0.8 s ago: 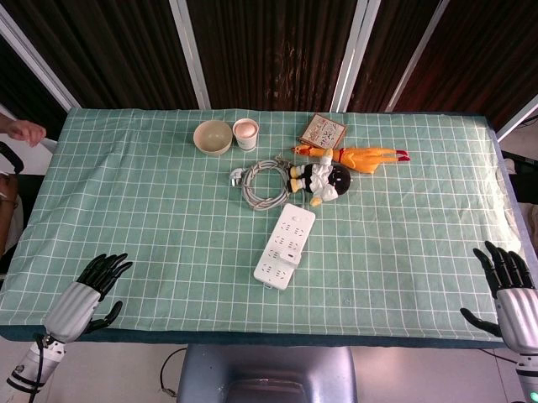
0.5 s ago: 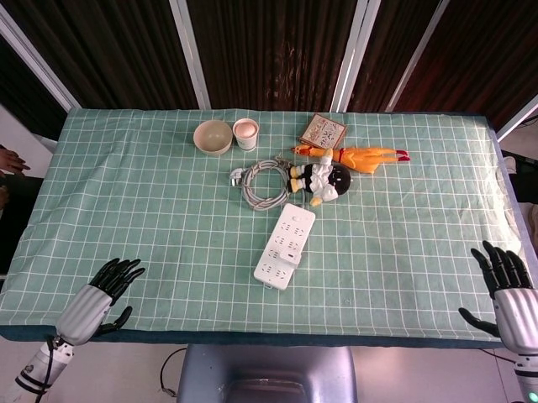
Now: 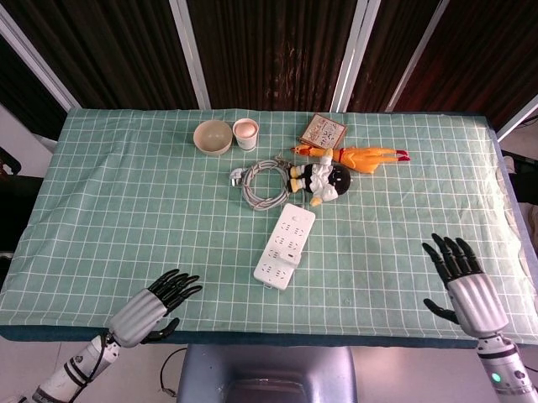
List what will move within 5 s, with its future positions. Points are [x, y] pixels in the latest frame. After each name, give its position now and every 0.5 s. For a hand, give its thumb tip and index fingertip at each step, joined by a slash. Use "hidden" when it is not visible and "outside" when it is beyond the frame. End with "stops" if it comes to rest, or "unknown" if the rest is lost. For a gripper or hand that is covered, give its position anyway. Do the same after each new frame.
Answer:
left robot hand: [177, 319]/[203, 287] [240, 310]/[268, 286] [252, 302]/[278, 278] [254, 302]/[280, 280] [256, 303]/[282, 282] [256, 305]/[282, 284] stops
right robot hand: [425, 300]/[423, 244] [350, 285]/[321, 240] [322, 281]/[285, 242] [305, 275]/[271, 243] [294, 270]/[264, 243] [290, 268]/[267, 246] [290, 267]/[272, 249] stops

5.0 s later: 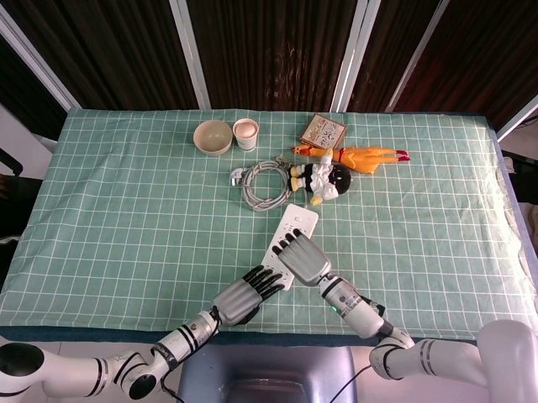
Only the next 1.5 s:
left robot hand: [259, 306]/[285, 286] [259, 306]/[286, 284] [248, 294]/[275, 268] [236, 290]/[261, 262]
right robot hand: [292, 264]/[273, 249] [300, 260]/[281, 244] [362, 262]/[345, 245] [372, 269]/[354, 243]

